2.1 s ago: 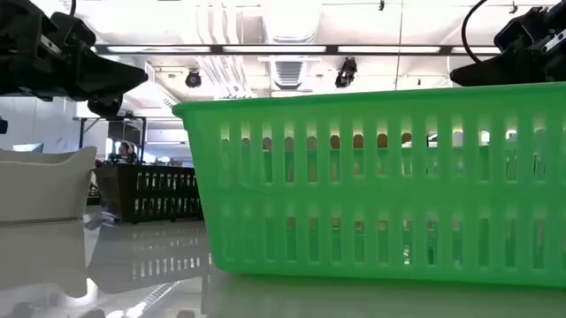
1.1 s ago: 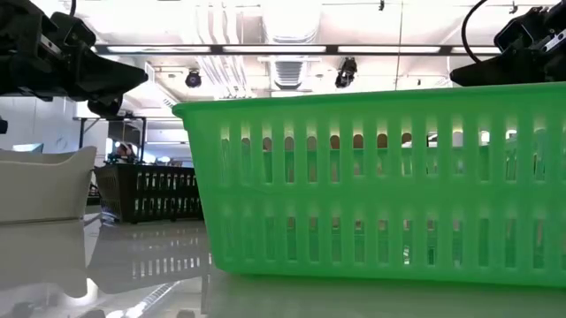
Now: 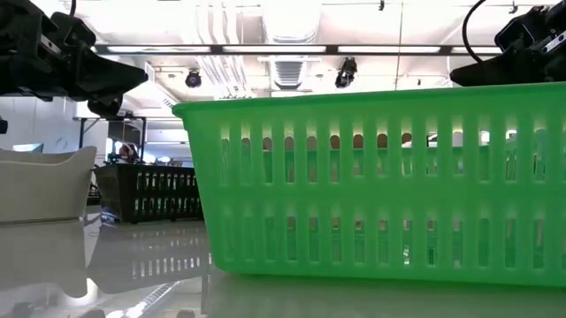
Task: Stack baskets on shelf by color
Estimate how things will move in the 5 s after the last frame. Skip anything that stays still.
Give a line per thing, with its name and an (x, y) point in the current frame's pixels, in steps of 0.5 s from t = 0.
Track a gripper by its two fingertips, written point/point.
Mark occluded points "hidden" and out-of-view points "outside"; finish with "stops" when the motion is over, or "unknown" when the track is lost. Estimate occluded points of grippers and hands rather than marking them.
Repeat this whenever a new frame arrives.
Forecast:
white plastic bin: (320, 188) (320, 188) (320, 188) (320, 188) (320, 188) (320, 188) (326, 108) (342, 30) (373, 76) (378, 100) (378, 106)
robot's right gripper: (453, 84)/(453, 84) (453, 24)/(453, 24) (437, 42)/(437, 42) (351, 64)/(351, 65) (267, 70)/(273, 89) (255, 150)/(263, 152) (320, 111)/(320, 111) outside (367, 74)/(367, 74) (380, 96)/(380, 96) (386, 98)/(383, 98)

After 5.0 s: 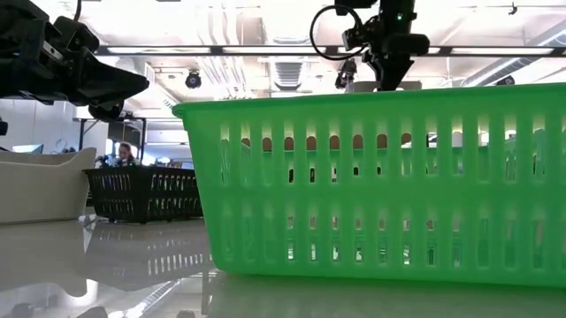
black slotted basket: (147, 193) (147, 193) (147, 193) (147, 193) (147, 193) (147, 193) (147, 193) (147, 193) (161, 170) (191, 137) (273, 72)
robot's left gripper: (146, 93)/(144, 91) (146, 93)/(144, 91) (146, 93)/(144, 91) (146, 93)/(144, 91) (148, 81)/(146, 79) outside (202, 81)/(199, 80) (124, 148)/(106, 149) (126, 190)/(113, 194) (224, 95)/(224, 95) (280, 66)/(280, 66)
robot's right gripper: (386, 98)/(383, 98) (383, 89)/(380, 88) (388, 23)/(389, 28) outside outside outside outside (556, 87)/(548, 88) (548, 84)/(540, 85) (547, 83)/(539, 84) (540, 80)/(533, 81)

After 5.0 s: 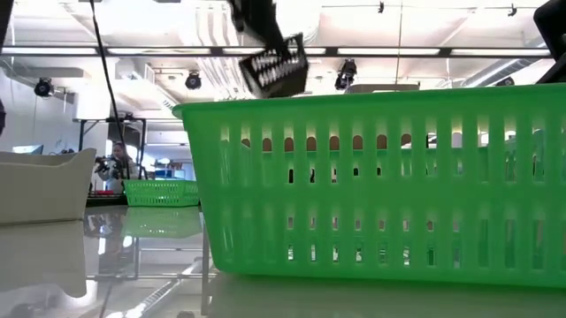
black slotted basket: (275, 69) (248, 109) (245, 111) hidden hidden hidden (243, 113) hidden hidden hidden hidden
robot's left gripper: (283, 59)/(283, 59) (252, 108)/(252, 108) (248, 108)/(248, 108) (243, 106)/(245, 107) (235, 102)/(236, 104) (235, 110)/(235, 110) (235, 106)/(235, 107) (226, 108)/(227, 108) (219, 72)/(221, 71) (209, 37)/(208, 32) (217, 37)/(214, 19)
robot's right gripper: (540, 80)/(533, 81) (540, 80)/(533, 80) (540, 80)/(533, 80) (540, 79)/(533, 80) (540, 79)/(533, 80) (540, 77)/(533, 78) (540, 76)/(533, 77) (540, 75)/(533, 76) (545, 71)/(537, 73) outside outside/(518, 47)

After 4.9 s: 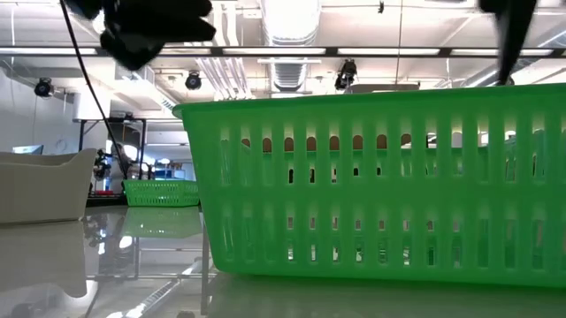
green slotted basket: (394, 185) (409, 186) (310, 16) (297, 71) (306, 112) stops
robot's left gripper: (214, 33)/(210, 15) (225, 46)/(222, 29) (226, 47)/(223, 32) (222, 57)/(219, 43) (222, 57)/(219, 43) (222, 57)/(219, 43) (221, 57)/(219, 42) (217, 52)/(212, 38) (67, 66)/(41, 58) outside outside
robot's right gripper: outside/(514, 41) (561, 147)/(534, 143) outside (295, 62)/(295, 62) (307, 109)/(307, 109) (311, 103)/(311, 104) (314, 51)/(313, 56) (434, 19)/(420, 30) (478, 45)/(465, 50) (468, 72)/(456, 74) (468, 72)/(456, 74)

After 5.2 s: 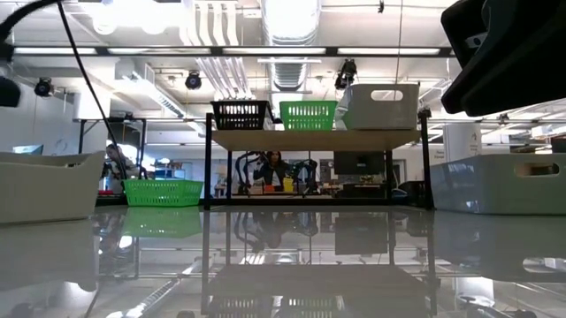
white plastic bin: (37, 188) (154, 170) (277, 179) (293, 178) (310, 178) (307, 156) (322, 170) (331, 178) (332, 178) (378, 164) (375, 62)
robot's left gripper: outside (145, 151)/(144, 151) (338, 179)/(341, 178) (355, 61)/(370, 13) (200, 34)/outside (186, 121)/(190, 91) (197, 111)/(200, 80) (197, 111)/(200, 80) (197, 112)/(200, 80) (197, 113)/(200, 82) (201, 111)/(205, 79)
robot's right gripper: (467, 72)/(455, 74) (478, 40)/(465, 44) outside/(552, 7) (502, 4)/(490, 11) outside (305, 107)/(301, 114) (313, 102)/(307, 109) (336, 80)/(327, 92) (310, 141)/(311, 141) (414, 123)/(414, 123) outside

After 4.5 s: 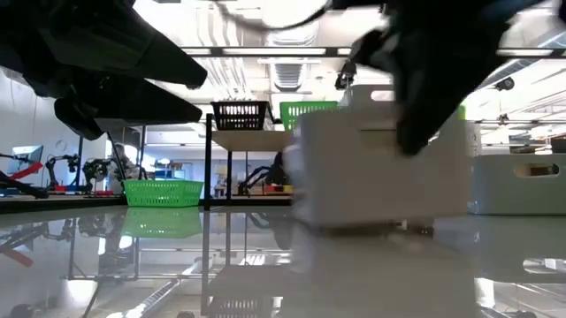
white plastic bin: (378, 164) (375, 62) (373, 11) (374, 40) (375, 68) (371, 70) (370, 82) (371, 83) (377, 97) stops
robot's left gripper: (197, 113)/(200, 82) (201, 111)/(205, 79) (216, 115)/(226, 86) (217, 115)/(228, 87) stops
robot's right gripper: (414, 123)/(414, 123) outside (381, 17)/(381, 17) (393, 56)/(393, 56) (392, 58)/(392, 58) (381, 54)/(381, 54) (385, 72)/(385, 72) (386, 71)/(385, 72) (390, 59)/(387, 61) (418, 38)/(416, 41) outside

